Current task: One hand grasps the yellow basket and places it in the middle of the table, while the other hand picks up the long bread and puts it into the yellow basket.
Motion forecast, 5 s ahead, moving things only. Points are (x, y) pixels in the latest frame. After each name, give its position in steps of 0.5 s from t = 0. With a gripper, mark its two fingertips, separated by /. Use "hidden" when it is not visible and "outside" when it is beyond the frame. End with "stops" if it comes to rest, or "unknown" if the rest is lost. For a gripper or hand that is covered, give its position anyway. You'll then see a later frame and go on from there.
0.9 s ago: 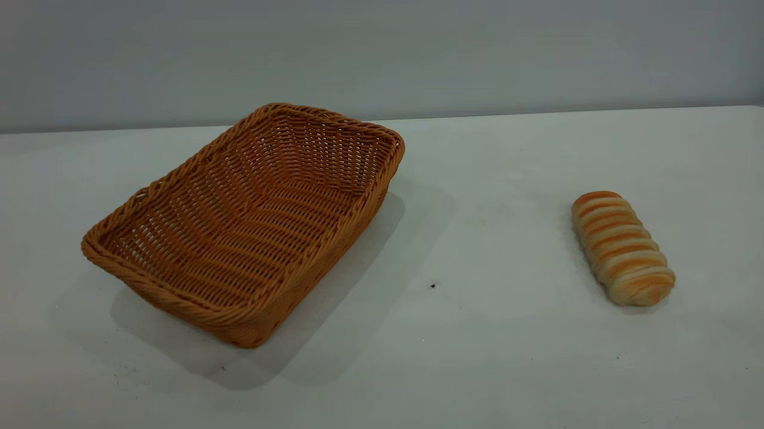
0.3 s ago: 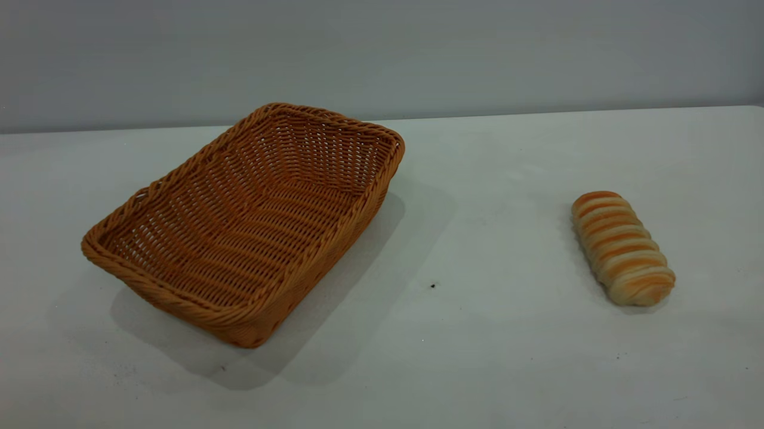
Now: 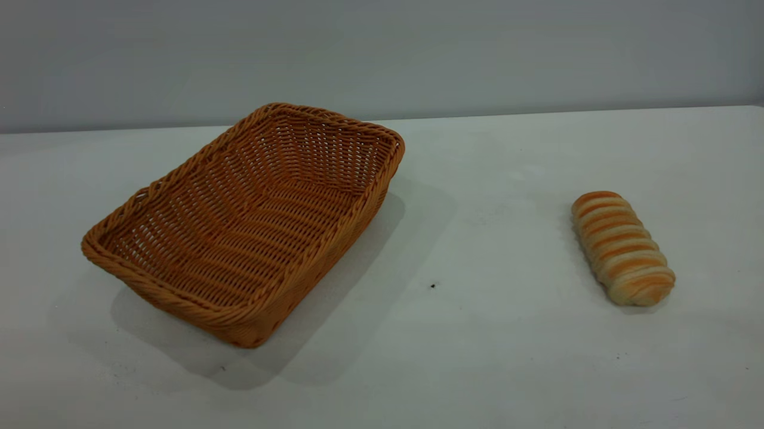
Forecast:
yellow wicker basket: (247, 223) (247, 223) (247, 223) (247, 223) (247, 223) (254, 222) (289, 219) (323, 216) (349, 218) (370, 222) (382, 225)
long striped bread: (622, 248) (622, 248) (622, 248) (622, 248) (622, 248) (622, 248) (622, 248) (622, 248) (623, 247) (624, 245) (598, 198)
robot's left gripper: outside outside outside outside (49, 283)/(106, 237) (140, 321)/(187, 278) (181, 305)/(188, 298) (218, 226)/(227, 223) (255, 236)/(263, 234) (226, 238)/(276, 228) (160, 27)/(214, 16)
robot's right gripper: outside outside outside outside (553, 51)/(600, 51) (546, 71)/(591, 70) (546, 71)/(592, 70) (608, 99)/(658, 94) (602, 188)/(648, 182) (593, 246)/(629, 242) (630, 201)/(633, 200)

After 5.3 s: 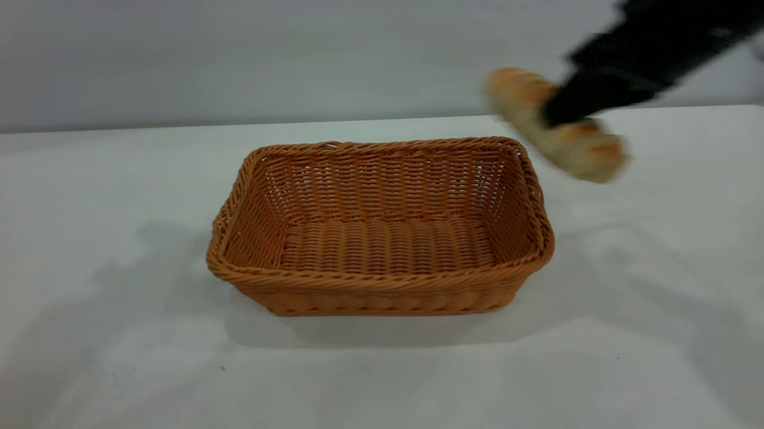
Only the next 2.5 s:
long striped bread: (555, 124) (387, 224) (387, 226) stops
robot's right gripper: (556, 121)/(559, 121) (378, 169)/(411, 159) outside outside outside outside

